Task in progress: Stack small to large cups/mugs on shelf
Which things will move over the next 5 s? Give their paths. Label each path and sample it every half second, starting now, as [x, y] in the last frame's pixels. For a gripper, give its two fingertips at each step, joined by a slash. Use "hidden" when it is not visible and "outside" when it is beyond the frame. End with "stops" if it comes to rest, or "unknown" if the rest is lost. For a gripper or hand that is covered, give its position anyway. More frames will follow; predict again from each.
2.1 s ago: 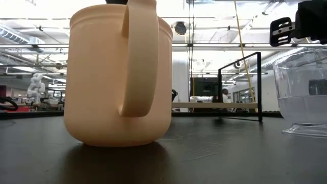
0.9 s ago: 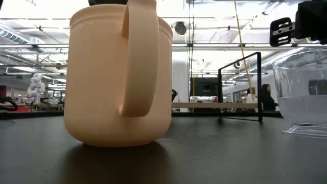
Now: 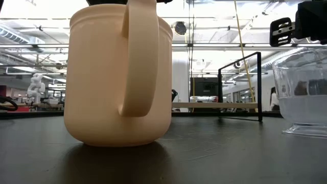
peach mug: [119, 75] [119, 75] [119, 75] [119, 75] [119, 74] [124, 72] [128, 69] [141, 54] [168, 40] [180, 38] [193, 60]
left gripper: [133, 53]/[131, 62] [133, 56]/[132, 61] [133, 57]/[132, 61] [133, 58]/[132, 61] [133, 58]/[133, 61] [136, 57]/[136, 60] [139, 56]/[139, 59] [148, 42]/[147, 45] [168, 30]/[167, 32] [178, 29]/[177, 31] [188, 50]/[187, 52]

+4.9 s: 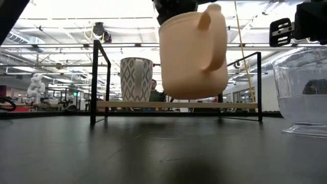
peach mug: [193, 54] [195, 82] [197, 86] [199, 90] [202, 94] stops
left gripper: [188, 45]/[186, 47] [190, 73]/[189, 74] [192, 76]/[190, 78] [194, 80]/[192, 82] [196, 84]/[194, 86] [198, 84]/[193, 85] [205, 79]/[194, 81] [209, 65]/[194, 61] outside outside outside

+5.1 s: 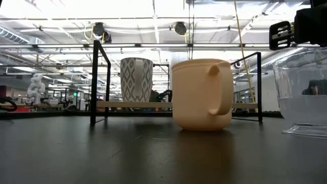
left gripper: outside outside outside outside [101, 6]/[80, 22] [92, 37]/[69, 51] [87, 53]/[64, 66] [85, 60]/[63, 72] stops
right gripper: [295, 29]/[270, 37] [295, 29]/[270, 37] [295, 29]/[270, 37] [295, 29]/[270, 37] [295, 30]/[270, 38] [295, 30]/[270, 38] [293, 29]/[269, 37] [290, 27]/[266, 35] [254, 10]/[237, 20] [225, 17]/[212, 26] [206, 30]/[196, 34]

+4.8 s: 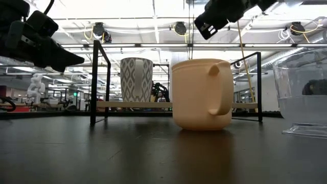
right gripper: [214, 25]/[201, 33] [194, 38]/[188, 37] [193, 48]/[182, 37] [186, 43]/[176, 32] [186, 49]/[180, 36] [187, 55]/[183, 39] [188, 63]/[185, 45] [193, 67]/[183, 51] [198, 72]/[182, 56] [202, 77]/[184, 62] [202, 81]/[186, 70]

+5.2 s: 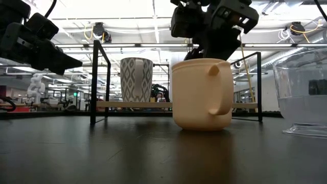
peach mug: [203, 95] [211, 91] [212, 77] [203, 58] [203, 56] [206, 58] [206, 63] [197, 73] [188, 82] [188, 83] [192, 84]
right gripper: [201, 82]/[188, 73] [201, 79]/[194, 76] [198, 66]/[195, 67] [193, 49]/[191, 50] [195, 49]/[193, 50] [201, 52]/[198, 53] [202, 57]/[200, 58] [196, 67]/[194, 68] [189, 76]/[186, 77] [189, 78]/[187, 79] [192, 79]/[190, 80]

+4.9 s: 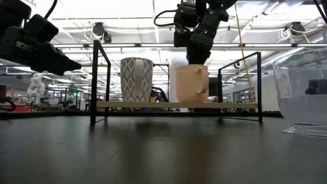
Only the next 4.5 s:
peach mug: [192, 84] [190, 84] [180, 83] [181, 83] [182, 83] [184, 80] [185, 79] [185, 81] [189, 82] [190, 83]
right gripper: [192, 79]/[190, 80] [190, 79]/[188, 80] [182, 78]/[180, 79] [183, 78]/[181, 79] [185, 78]/[183, 79] [185, 80]/[183, 80] [187, 81]/[184, 81] [187, 80]/[184, 80] [184, 76]/[186, 75] [179, 68]/[184, 67]

